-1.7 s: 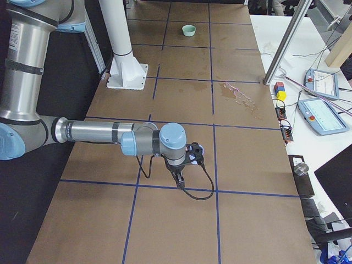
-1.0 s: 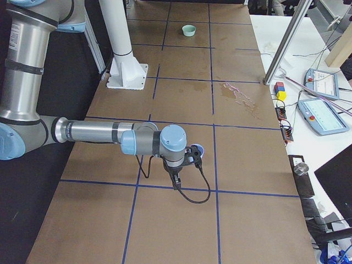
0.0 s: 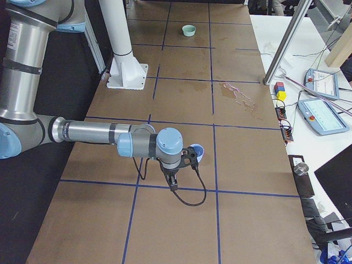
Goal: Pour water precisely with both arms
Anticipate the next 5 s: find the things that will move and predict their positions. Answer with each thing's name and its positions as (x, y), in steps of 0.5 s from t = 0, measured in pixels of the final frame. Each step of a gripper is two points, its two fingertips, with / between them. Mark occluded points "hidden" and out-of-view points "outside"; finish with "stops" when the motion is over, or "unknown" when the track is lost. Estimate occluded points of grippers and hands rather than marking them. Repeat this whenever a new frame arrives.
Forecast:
pale green bowl: (189, 31) (189, 31) (189, 31) (189, 31) (190, 31) (191, 32) (193, 32) (191, 40) (190, 50) (191, 61) (192, 73)
robot's left gripper: outside outside/(188, 3) (189, 11)/(189, 15) (189, 21)/(189, 25) (190, 25)/(190, 29) (190, 29)/(190, 30) (193, 30)/(193, 30) (193, 36)/(193, 36) (190, 53)/(190, 53) (192, 66)/(192, 66) (194, 71)/(194, 71)

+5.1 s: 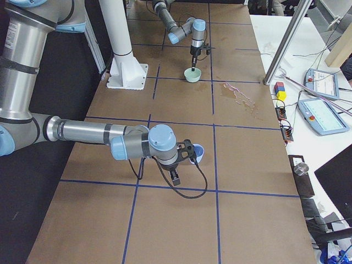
robot's left gripper: (194, 72)/(194, 72) (193, 73)/(193, 73) (193, 73)/(193, 74) (194, 71)/(193, 74) (197, 66)/(196, 69) (198, 61)/(198, 65) (198, 60)/(197, 64) stops
robot's right gripper: (170, 163)/(176, 181) (170, 163)/(176, 181) (170, 163)/(176, 181) (170, 163)/(176, 181) (172, 155)/(178, 173) (172, 146)/(178, 163) (173, 141)/(179, 156) (174, 146)/(179, 161) (176, 147)/(181, 162) (179, 147)/(184, 162) (182, 147)/(186, 162)

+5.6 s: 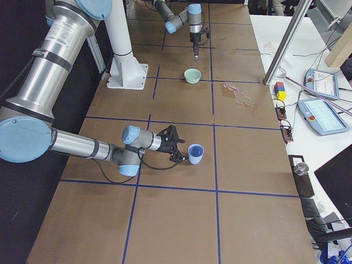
robot's right gripper: (185, 143)/(188, 159) (186, 145)/(188, 159) (185, 145)/(187, 159) (187, 146)/(188, 160) (188, 148)/(189, 162) (189, 147)/(190, 161) (190, 146)/(191, 160) (191, 148)/(192, 162) (195, 149)/(196, 162) (197, 149)/(197, 163) (198, 150)/(198, 164)

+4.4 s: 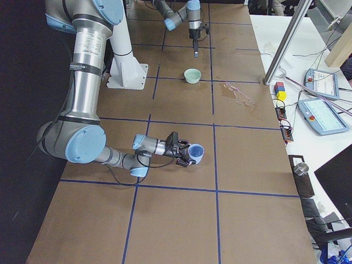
blue cup: (195, 153) (196, 154) (199, 149) (205, 141) (210, 122) (212, 99) (208, 84) (203, 73) (201, 73) (198, 74) (197, 74)
robot's left gripper: (196, 55)/(197, 58) (196, 55)/(197, 58) (196, 55)/(197, 58) (196, 54)/(197, 58) (196, 54)/(197, 57) (196, 54)/(197, 57) (198, 53)/(198, 56) (200, 47)/(200, 50) (201, 44)/(202, 46) stops
robot's right gripper: (196, 149)/(197, 163) (198, 150)/(198, 164) (200, 147)/(201, 160) (207, 140)/(209, 151) (213, 122)/(216, 132) (215, 94)/(219, 103) (210, 73)/(214, 79) (204, 70)/(208, 75) (201, 73)/(206, 74) (198, 74)/(204, 73) (197, 75)/(203, 72)

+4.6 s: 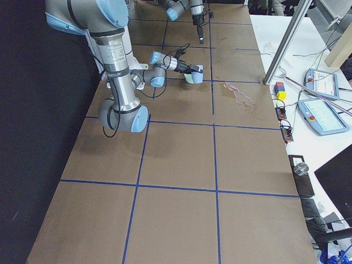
blue cup: (197, 74) (197, 74) (196, 75) (196, 74) (196, 73) (196, 71) (195, 72) (194, 74) (192, 93) (190, 116) (188, 136)
robot's right gripper: (198, 74)/(203, 73) (197, 75)/(203, 72) (196, 76)/(202, 72) (196, 77)/(202, 71) (196, 76)/(202, 71) (196, 73)/(201, 68) (196, 70)/(201, 68) (196, 72)/(200, 75) (194, 88)/(197, 95) (195, 109)/(196, 119) (193, 132)/(193, 143)

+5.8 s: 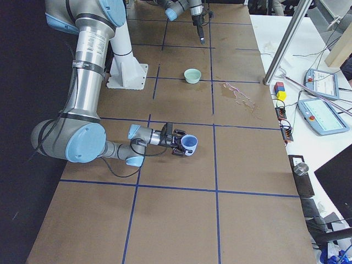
robot's left gripper: (202, 43)/(203, 45) (202, 42)/(203, 44) (202, 42)/(203, 44) (202, 42)/(203, 44) (202, 42)/(203, 44) (202, 42)/(203, 44) (202, 42)/(203, 44) (202, 41)/(203, 43) (202, 41)/(203, 43) (201, 43)/(202, 45) (195, 48)/(197, 52)
robot's right gripper: (194, 140)/(193, 152) (194, 139)/(194, 150) (194, 139)/(194, 150) (195, 138)/(195, 149) (195, 138)/(195, 149) (194, 137)/(194, 150) (195, 135)/(195, 149) (196, 130)/(196, 144) (198, 126)/(198, 140) (202, 121)/(203, 134) (212, 120)/(215, 134)

